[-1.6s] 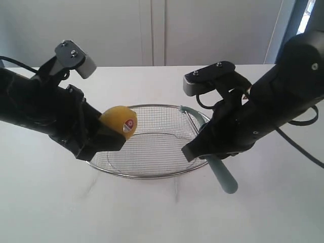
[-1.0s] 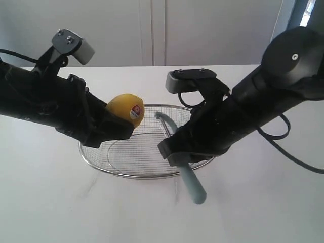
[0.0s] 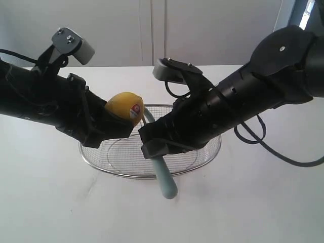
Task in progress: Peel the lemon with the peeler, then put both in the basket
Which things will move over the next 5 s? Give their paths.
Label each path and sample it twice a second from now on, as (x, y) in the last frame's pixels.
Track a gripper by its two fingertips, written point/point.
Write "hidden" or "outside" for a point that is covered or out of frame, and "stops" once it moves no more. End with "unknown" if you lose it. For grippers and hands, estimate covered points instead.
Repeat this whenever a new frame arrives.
teal peeler: (156, 153) (160, 145) (164, 136) (158, 152) (157, 150) (159, 139) (162, 127) (162, 140) (161, 149) (163, 143) (166, 135)
robot's right gripper: (143, 154)/(154, 152) (147, 136)/(158, 135) (152, 132)/(163, 130) (146, 156)/(156, 155) (142, 154)/(153, 152) (147, 141)/(158, 140) (148, 127)/(159, 126) (150, 143)/(161, 142) (146, 155)/(157, 153) (147, 140)/(158, 139) (148, 124)/(159, 123)

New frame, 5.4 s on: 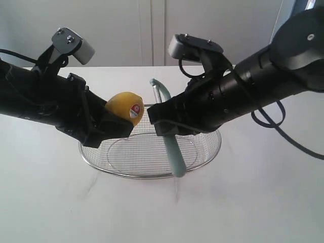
teal peeler: (169, 128) (162, 142) (158, 145) (159, 129) (159, 121) (160, 117) (160, 113) (162, 107) (174, 100) (194, 97) (211, 93)
robot's right gripper: (156, 131)/(167, 130) (147, 149)/(158, 147) (145, 149)/(156, 147) (145, 132)/(156, 131) (145, 125)/(157, 124) (146, 122)/(157, 121) (148, 115)/(159, 114) (148, 115)/(159, 114) (164, 105)/(176, 103) (182, 100)/(194, 99) (205, 86)/(216, 84)

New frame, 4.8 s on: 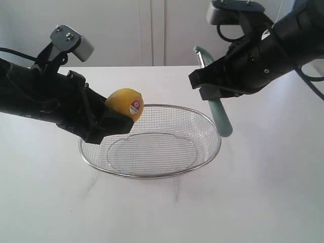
teal peeler: (214, 92) (207, 96) (201, 100) (190, 110) (181, 120) (173, 129) (169, 136) (161, 143) stops
robot's right gripper: (201, 96)/(212, 95) (203, 90)/(214, 88) (191, 102)/(200, 100) (181, 113)/(190, 110) (174, 125)/(180, 120) (162, 134)/(168, 128) (163, 141)/(169, 136) (160, 143)/(171, 133) (160, 128)/(170, 120) (169, 119)/(169, 119) (174, 123)/(174, 123)

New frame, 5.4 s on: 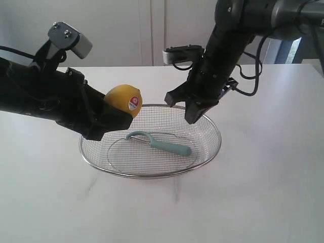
yellow lemon with sticker: (123, 102) (123, 102) (123, 102) (123, 102) (123, 102) (123, 102) (120, 105) (116, 111) (116, 115) (123, 132) (130, 144)
robot's left gripper: (112, 106)/(133, 120) (112, 106)/(133, 121) (112, 106)/(133, 121) (112, 106)/(133, 121) (112, 106)/(133, 121) (112, 107)/(133, 121) (110, 108)/(131, 124) (105, 113)/(124, 131) (101, 113)/(116, 133) (116, 132)/(124, 155) (122, 138)/(130, 161)
robot's right gripper: (188, 121)/(188, 121) (217, 104)/(217, 104) (251, 94)/(252, 94) (279, 89)/(279, 89) (286, 102)/(286, 102) stops

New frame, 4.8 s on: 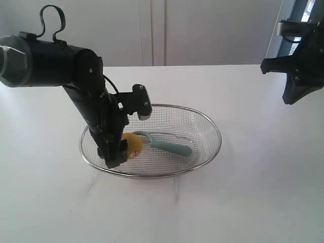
robot's left gripper: (119, 139)/(127, 163) (124, 135)/(131, 159) (123, 136)/(130, 160) (123, 136)/(130, 160) (123, 136)/(130, 160) (122, 133)/(130, 163) (122, 129)/(131, 159) (121, 114)/(131, 145) (117, 111)/(121, 117) (116, 114)/(117, 115) (78, 114)/(79, 115)

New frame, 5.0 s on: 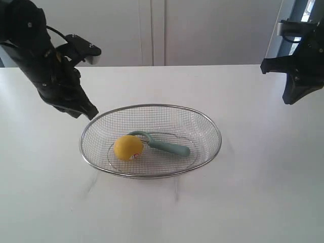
robot's left gripper: (78, 114)/(79, 115) (42, 114)/(44, 115) (19, 115)/(21, 115) (7, 97)/(10, 97) outside outside outside outside outside outside outside

